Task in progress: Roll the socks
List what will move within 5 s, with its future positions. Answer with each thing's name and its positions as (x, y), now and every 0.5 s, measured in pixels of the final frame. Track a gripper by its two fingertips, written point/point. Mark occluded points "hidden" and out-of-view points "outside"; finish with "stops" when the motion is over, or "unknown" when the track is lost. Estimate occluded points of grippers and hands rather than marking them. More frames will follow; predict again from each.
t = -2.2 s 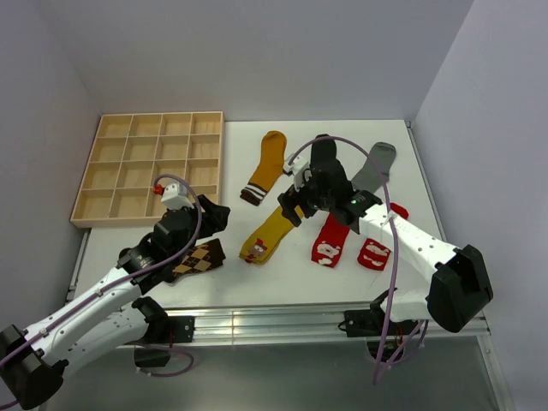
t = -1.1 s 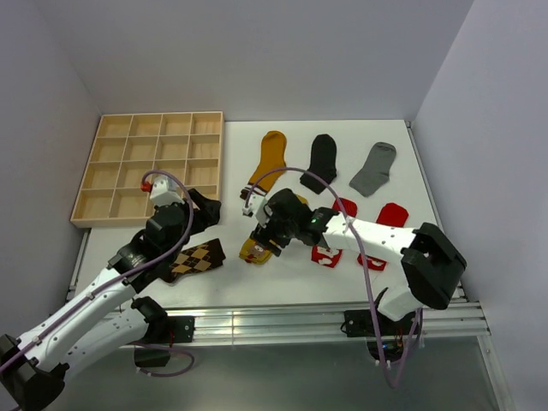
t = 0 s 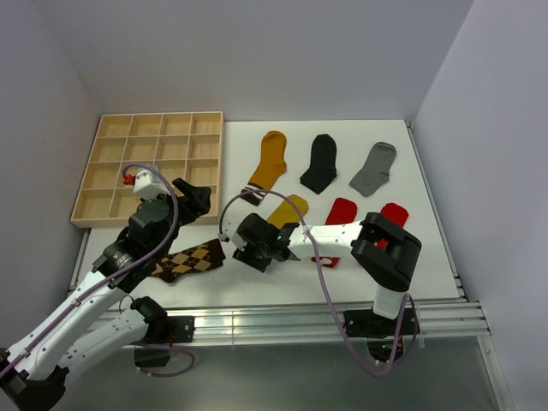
yellow sock with cartoon face: (273, 229) (284, 221) (287, 226) (291, 226) (297, 223) (297, 223) (290, 224) (282, 225) (281, 226) (286, 226) (287, 225)
robot's left gripper: (188, 196)/(208, 188) (215, 202)/(231, 200) (252, 219)/(265, 224) (271, 234)/(282, 242) (274, 237)/(285, 244) (282, 234)/(286, 236) (273, 234)/(273, 234) (260, 246)/(260, 246) (271, 250)/(271, 250) stops
robot's right gripper: (253, 264)/(258, 253) (271, 238)/(272, 237) (278, 248)/(278, 248) (288, 245)/(289, 245) (292, 242)/(292, 242) (294, 242)/(294, 242) (293, 228)/(299, 227) (301, 215)/(305, 212) (311, 228)/(313, 222) (299, 258)/(299, 245) (290, 263)/(288, 250)

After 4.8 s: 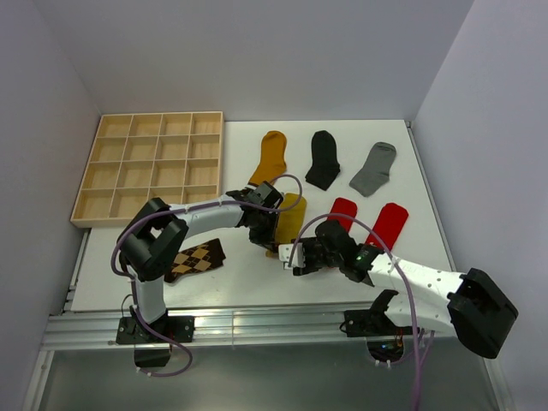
yellow sock with cartoon face: (287, 225) (287, 225) (288, 223) (284, 223) (287, 225) (291, 228) (292, 228) (290, 228) (288, 236) stops
robot's left gripper: (273, 249)/(273, 249) (274, 249)/(274, 249) (273, 250)/(276, 250) (264, 240)/(275, 238) (266, 241)/(279, 243) (279, 235)/(291, 242) (286, 240)/(288, 241) (285, 242)/(285, 242) (281, 253)/(282, 253) stops
robot's right gripper: (293, 261)/(292, 247) (289, 265)/(286, 252) (285, 252)/(285, 251) (292, 239)/(292, 239) (294, 243)/(294, 242) (296, 245)/(296, 245) (295, 244)/(297, 243) (307, 224)/(311, 219) (319, 242)/(322, 230) (301, 259)/(300, 243) (296, 267)/(294, 253)

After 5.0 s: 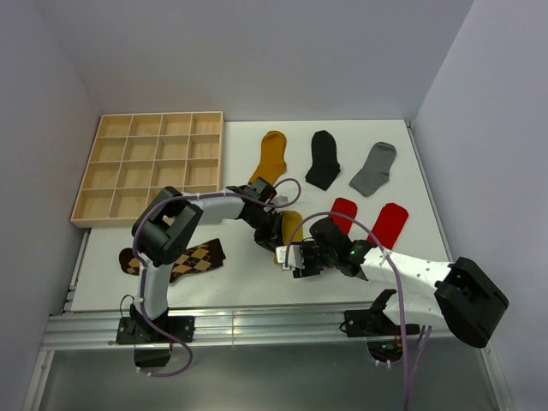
robot's left gripper: (283, 255)/(283, 255) (281, 255)/(286, 254) (270, 250)/(278, 247) (271, 242)/(282, 245) (278, 239)/(289, 248) (282, 238)/(290, 244) (290, 243)/(290, 243) (283, 251)/(283, 251) (287, 251)/(287, 251) stops
robot's right gripper: (296, 267)/(294, 253) (294, 260)/(293, 257) (295, 250)/(295, 248) (297, 246)/(297, 245) (297, 248)/(298, 247) (299, 245)/(300, 245) (299, 242)/(303, 238) (313, 223)/(318, 214) (307, 255)/(308, 238) (300, 261)/(300, 242) (297, 257)/(296, 250)

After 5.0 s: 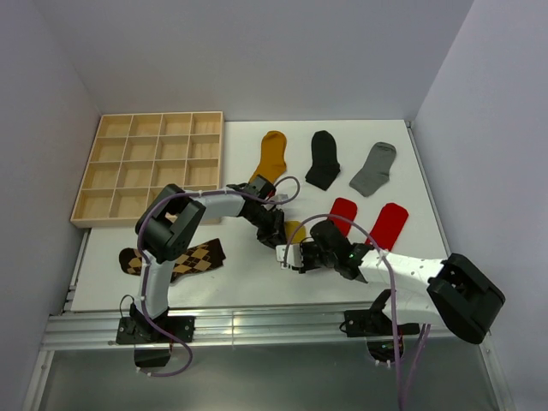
yellow sock with cartoon face: (293, 241) (293, 238) (295, 237) (296, 236) (298, 237) hidden hidden (306, 248) (304, 246) (302, 244) (300, 243)
robot's left gripper: (287, 253)/(288, 253) (271, 248)/(280, 246) (279, 241)/(292, 247) (278, 239)/(289, 250) (290, 243)/(297, 255) (297, 251)/(298, 252) (305, 256)/(305, 257) (299, 259)/(300, 259) (293, 253)/(294, 253) (293, 251)/(294, 251) (291, 249)/(293, 249)
robot's right gripper: (296, 256)/(296, 251) (294, 245)/(294, 242) (297, 242)/(297, 240) (300, 243)/(301, 242) (304, 243)/(305, 242) (307, 243)/(309, 241) (310, 217)/(315, 213) (322, 217)/(326, 211) (324, 233)/(327, 219) (319, 256)/(317, 236) (310, 255)/(306, 236)

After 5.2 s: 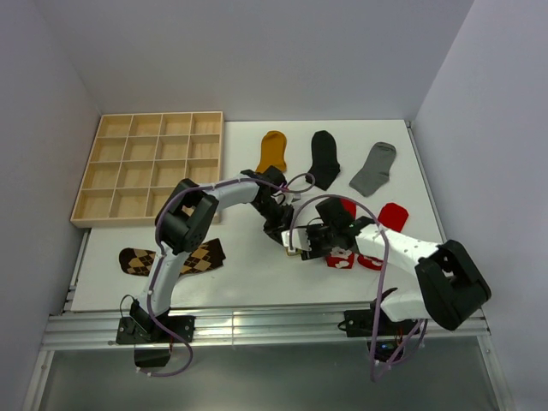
yellow sock with cartoon face: (300, 243) (297, 238) (300, 234) (302, 235) (303, 236) hidden hidden hidden hidden (278, 218) hidden
robot's left gripper: (291, 248)/(292, 248) (279, 248)/(288, 246) (263, 235)/(274, 235) (280, 234)/(292, 244) (292, 231)/(300, 244) (295, 237)/(302, 251) (301, 240)/(302, 244) (303, 242)/(305, 247) (297, 249)/(300, 253) (238, 195)/(243, 196) (135, 178)/(139, 176)
robot's right gripper: (307, 251)/(304, 238) (302, 240)/(301, 236) (307, 236)/(306, 233) (306, 236)/(306, 234) (307, 239)/(308, 237) (309, 240)/(309, 238) (312, 241)/(312, 239) (312, 240)/(314, 237) (315, 192)/(319, 188) (324, 180)/(330, 177) (326, 171)/(332, 167)

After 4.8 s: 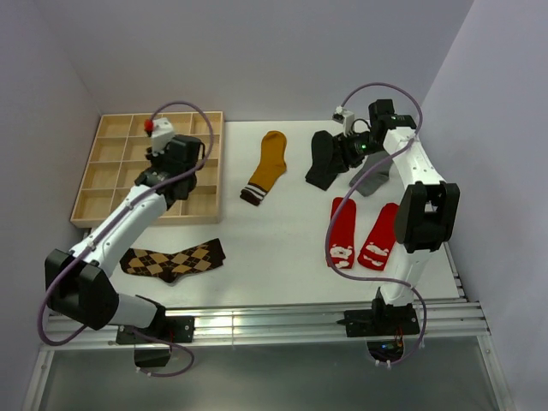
red sock with white pattern: (342, 233) (342, 233) (342, 233) (342, 233) (342, 233) (342, 233) (342, 233) (334, 229) (320, 221) (298, 215) (292, 214)
robot's left gripper: (160, 169)/(165, 167) (122, 203)/(126, 201) (136, 211)/(140, 209) (135, 214)/(139, 212) (135, 216)/(150, 207) (134, 206)/(150, 196) (160, 170)/(178, 163) (196, 169)/(216, 164) (196, 173)/(216, 167) (196, 177)/(216, 172) (197, 177)/(217, 173)
robot's right gripper: (326, 173)/(332, 169) (326, 171)/(332, 167) (327, 180)/(332, 176) (329, 184)/(333, 180) (329, 184)/(334, 180) (330, 184)/(336, 180) (346, 228)/(351, 219) (347, 241)/(351, 230) (326, 234)/(330, 223) (293, 223)/(298, 214) (297, 223)/(303, 211)

